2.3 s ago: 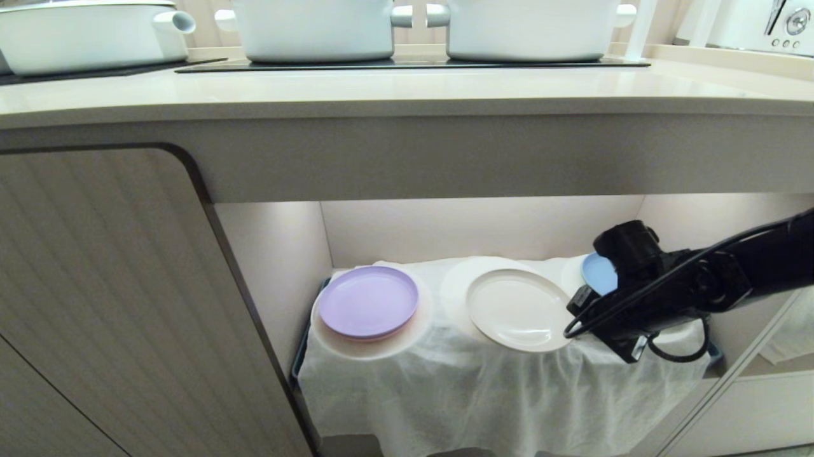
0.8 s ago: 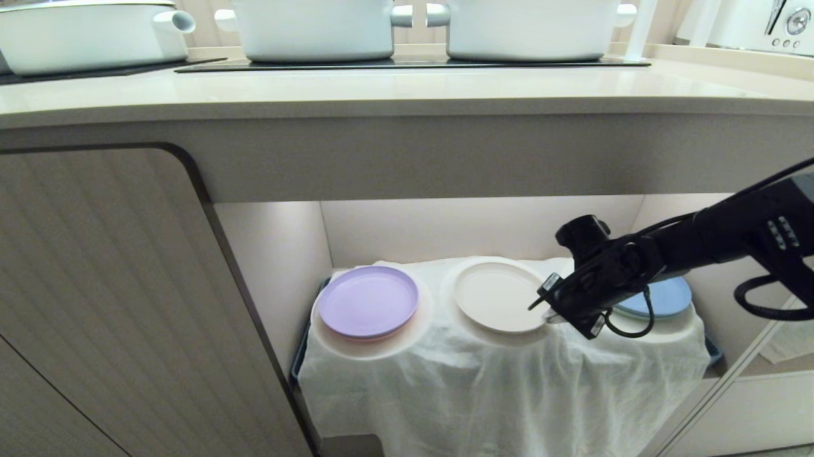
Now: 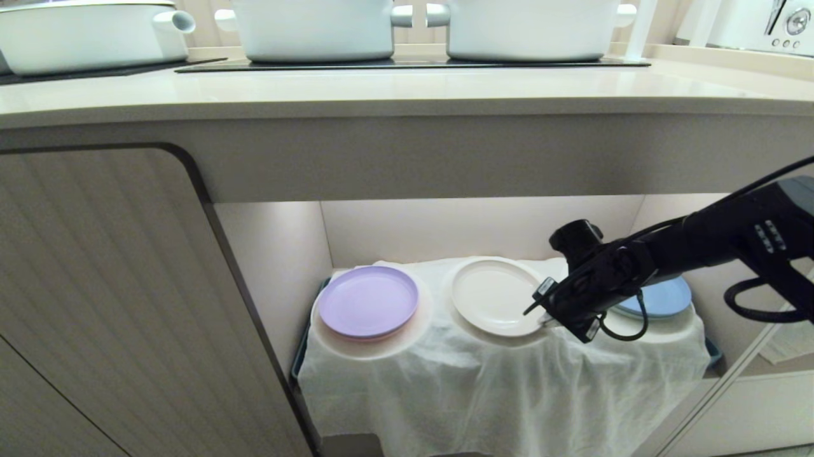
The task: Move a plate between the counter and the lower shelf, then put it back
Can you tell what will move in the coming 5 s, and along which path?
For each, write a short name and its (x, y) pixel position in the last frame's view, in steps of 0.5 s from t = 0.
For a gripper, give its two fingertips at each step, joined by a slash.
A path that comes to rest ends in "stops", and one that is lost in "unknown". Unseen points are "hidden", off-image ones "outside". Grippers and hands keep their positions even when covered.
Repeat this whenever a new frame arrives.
beige plate: (500, 298) (497, 300) (500, 300) (502, 301) (502, 301) (502, 301) (502, 301) (502, 301) (508, 304) (514, 307) (515, 307)
robot's right gripper: (541, 325)/(543, 327) (541, 325)/(544, 326) (544, 322)/(546, 324) (546, 324)/(549, 326) (535, 314)/(562, 335) (532, 314)/(571, 345) (534, 320)/(580, 355) (538, 326)/(588, 363) (546, 342)/(603, 377) (547, 336)/(603, 372) (543, 327)/(598, 364)

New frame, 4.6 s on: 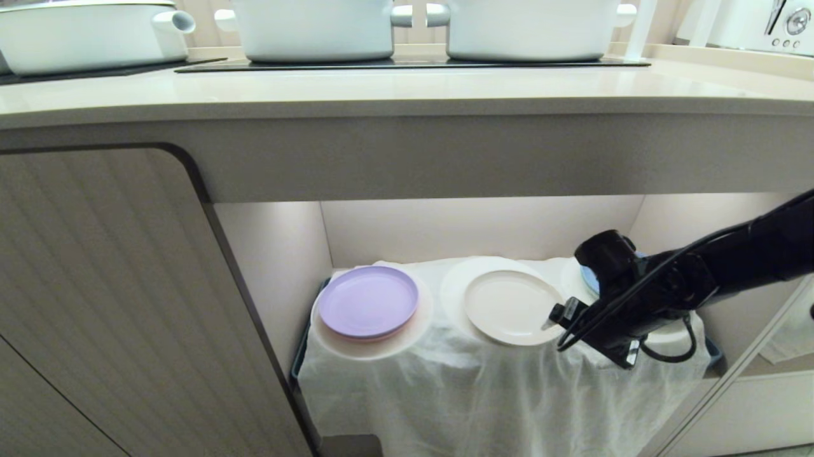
robot's right gripper: (545, 332)/(601, 368) (543, 327)/(598, 364) (544, 323)/(598, 361) (545, 321)/(600, 359) (559, 332)/(595, 358) (581, 348)/(583, 349) (594, 361)/(596, 362) (623, 404)/(625, 405) (670, 430)/(673, 430) (755, 413)/(757, 412) outside

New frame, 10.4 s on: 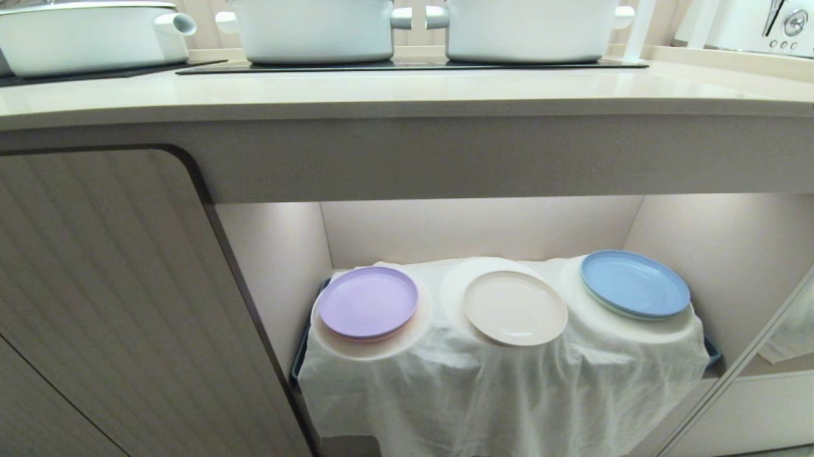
beige plate: (515, 307) (515, 307) (514, 310) (477, 310) (466, 310) stops
robot's right gripper: outside outside outside outside outside outside outside outside outside outside/(764, 455) (608, 393)/(609, 391)

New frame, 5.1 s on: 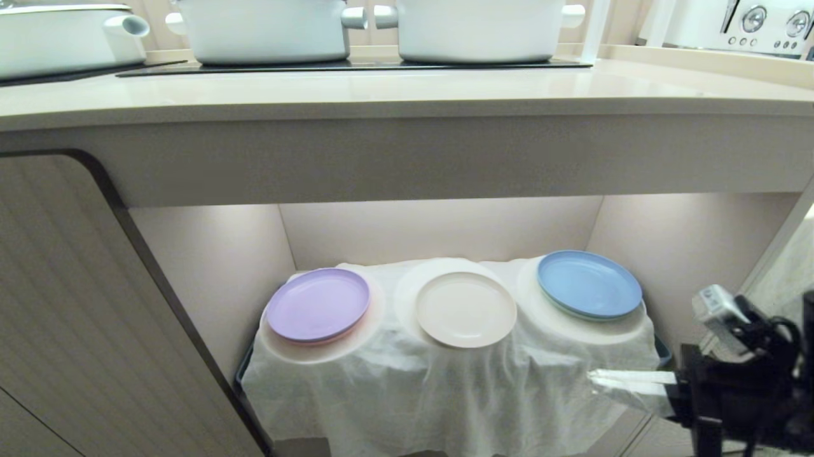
robot's right gripper: (593, 385)/(594, 383) (535, 343)/(536, 342) (532, 328)/(533, 328) (509, 330)/(511, 331) (506, 321)/(508, 322) (505, 309)/(519, 317) (506, 311)/(537, 330) (496, 310)/(535, 331) (487, 312)/(531, 328) (478, 302)/(522, 315) (480, 305)/(526, 318)

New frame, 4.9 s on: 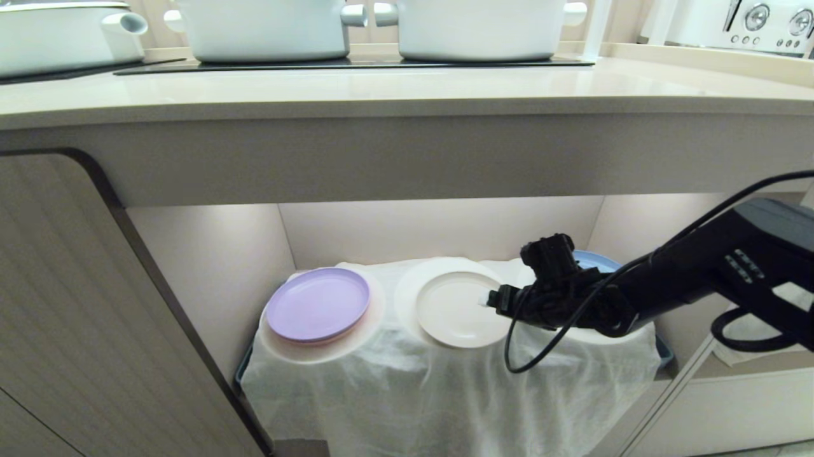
beige plate: (466, 310) (465, 310) (464, 310) (454, 313) (455, 314) (461, 318) (473, 333) (490, 348) (515, 374) (551, 402) (590, 429)
robot's right gripper: (480, 304)/(526, 318) (479, 306)/(525, 319) (490, 309)/(515, 316) (502, 313)/(503, 313) (504, 314)/(506, 314) (511, 316)/(512, 317) (525, 330)/(527, 331) (546, 341)/(548, 342) (575, 363)/(577, 363) (624, 397)/(627, 398) (667, 425)/(669, 426)

